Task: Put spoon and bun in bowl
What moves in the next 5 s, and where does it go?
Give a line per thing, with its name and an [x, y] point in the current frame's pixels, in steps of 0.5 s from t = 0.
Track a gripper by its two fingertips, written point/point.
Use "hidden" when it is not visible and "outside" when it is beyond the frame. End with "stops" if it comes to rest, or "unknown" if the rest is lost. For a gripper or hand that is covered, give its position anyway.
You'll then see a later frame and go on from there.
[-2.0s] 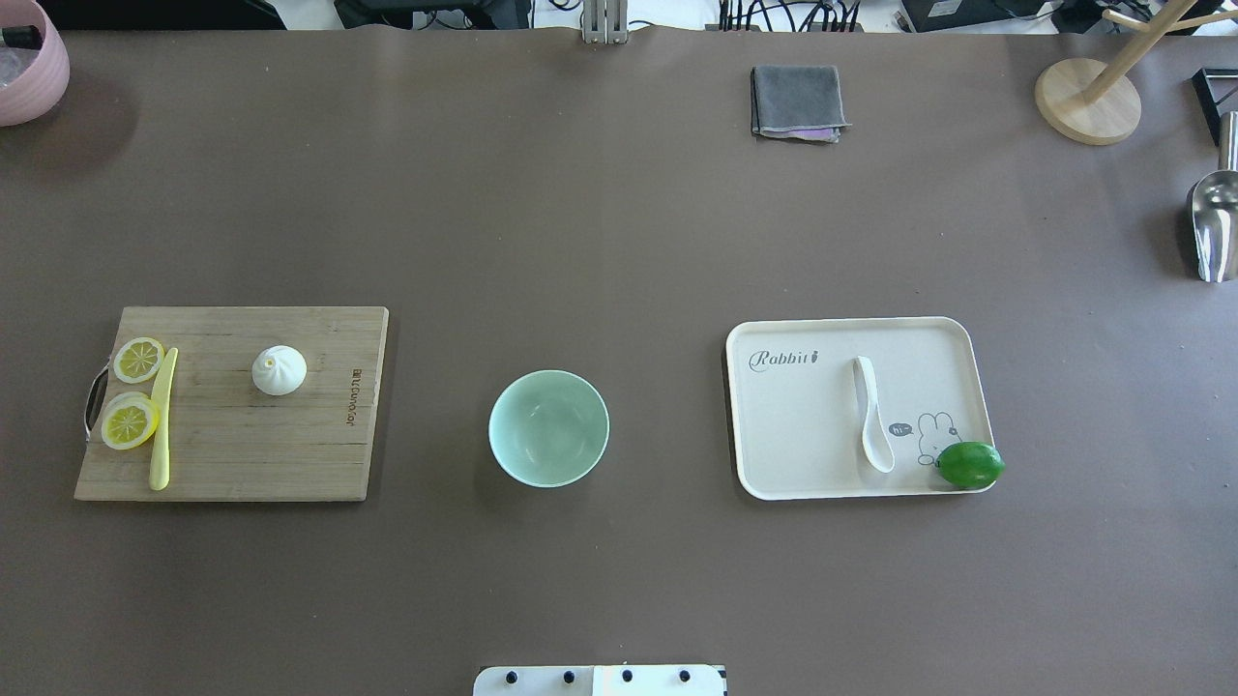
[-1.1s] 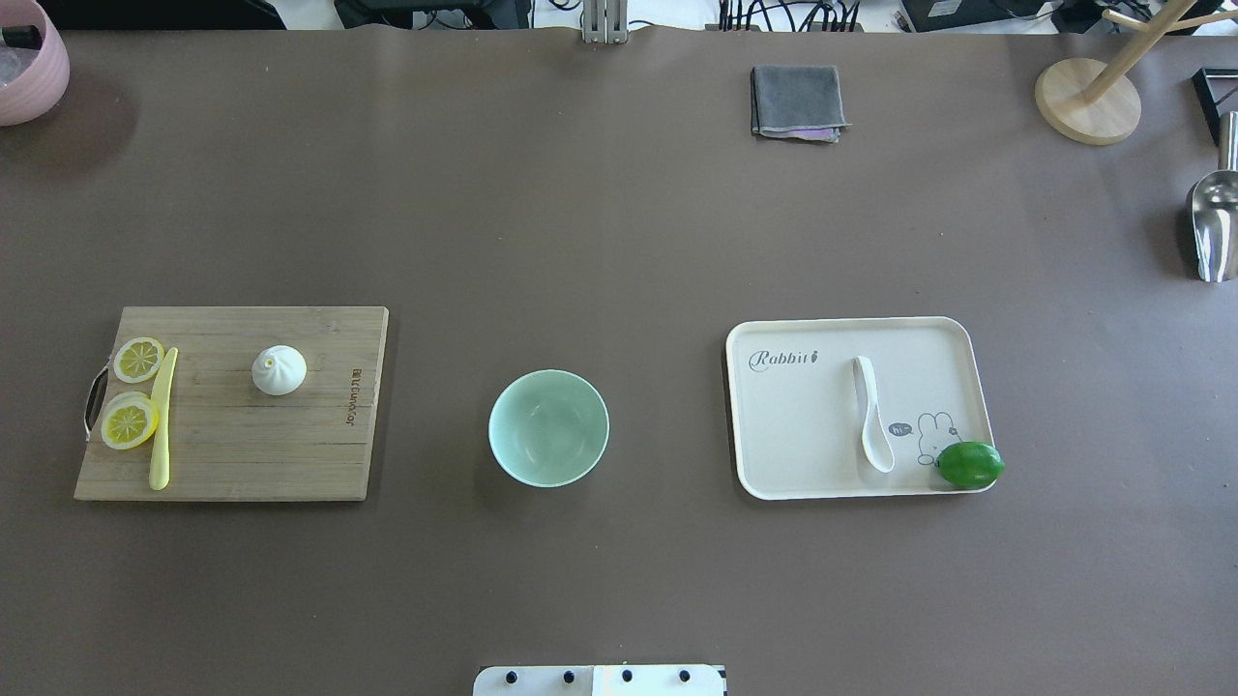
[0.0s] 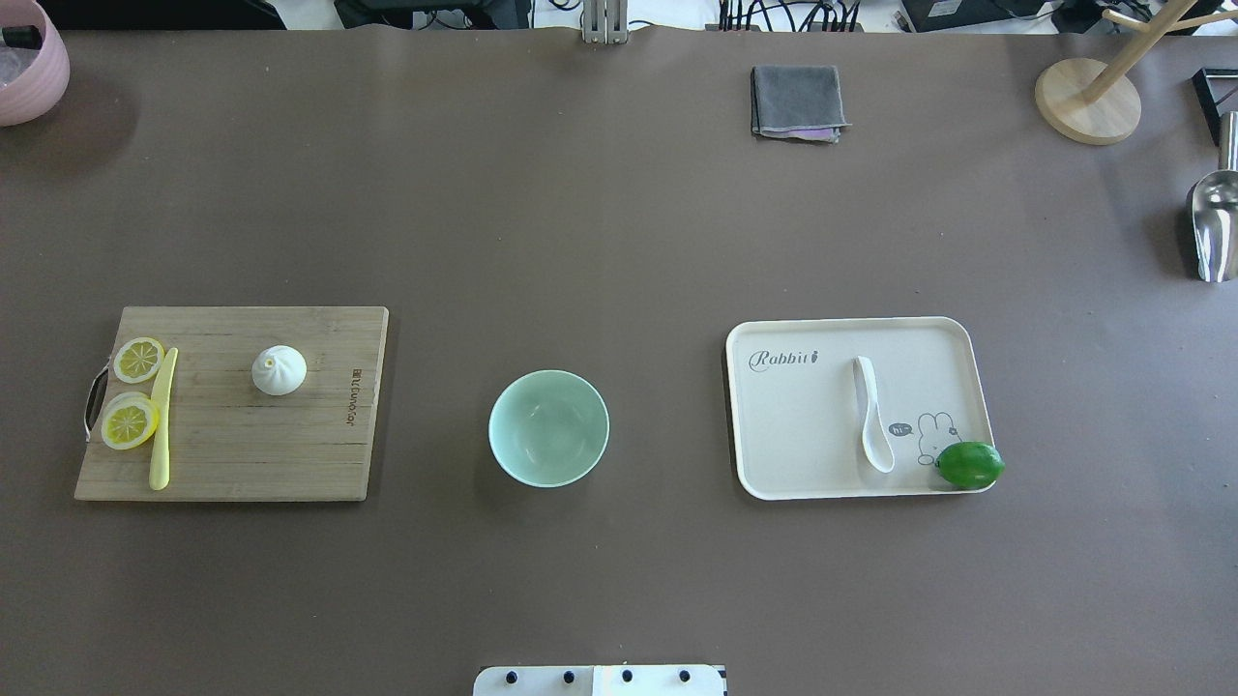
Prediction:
white ceramic spoon: [872, 416] [872, 416] [872, 416] [872, 416] [872, 416] [874, 414] [858, 406] [770, 403] [651, 412] [583, 425] [570, 424]
robot's left gripper: outside outside outside outside outside outside outside outside/[36, 289] [57, 303]/[134, 298] [82, 301]/[158, 296] [156, 319]/[232, 307]
robot's right gripper: outside [1086, 338]/[1155, 344] [913, 375]/[982, 376] [857, 401]/[926, 401] [842, 395]/[906, 395] [861, 397]/[882, 397] [854, 382]/[866, 383] [780, 364]/[792, 369] [656, 376]/[666, 384] [605, 390]/[615, 399] [593, 393]/[615, 415]

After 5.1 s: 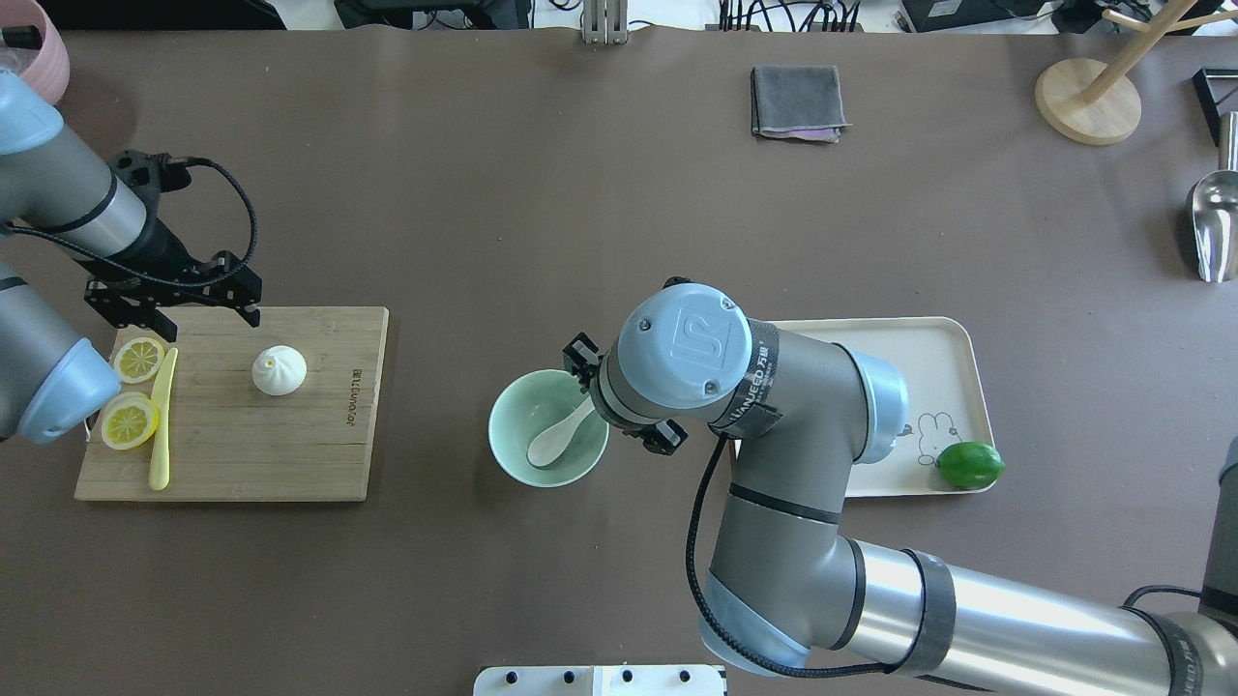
white steamed bun: [279, 369] [279, 369] [279, 369] [290, 367] [378, 358] [507, 425] [544, 456] stops
robot's left gripper: [174, 331]/[251, 318] [210, 371]/[282, 361] [232, 392]/[296, 383] [281, 387]/[290, 385] [373, 375]/[378, 373] [517, 450]/[521, 448] [535, 483]/[560, 470] [448, 445]/[522, 419] [304, 354]/[379, 350] [70, 296]/[144, 308] outside
robot's right gripper: [592, 389]/[626, 422] [627, 366]/[688, 417] [653, 359]/[716, 406] [661, 348]/[725, 396] [702, 338]/[768, 386] [753, 334]/[821, 377] [765, 330]/[834, 372] [802, 321]/[873, 358] [915, 308]/[991, 328] [1032, 290]/[1107, 300] [1165, 298]/[1236, 303]

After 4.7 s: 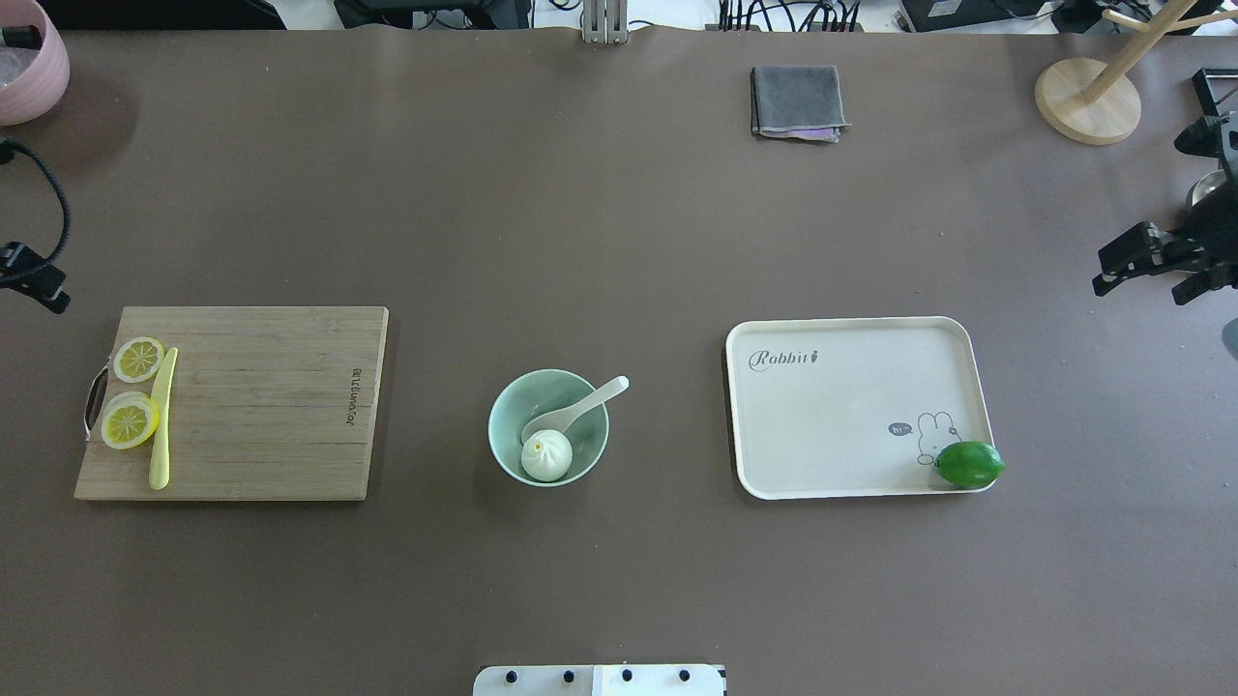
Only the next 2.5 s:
robot's left gripper: outside/[60, 306] outside outside outside outside outside
robot's right gripper: [1097, 291]/[1170, 298] [1201, 311]/outside [1227, 326]/outside [1233, 326]/outside [1236, 319]/outside outside

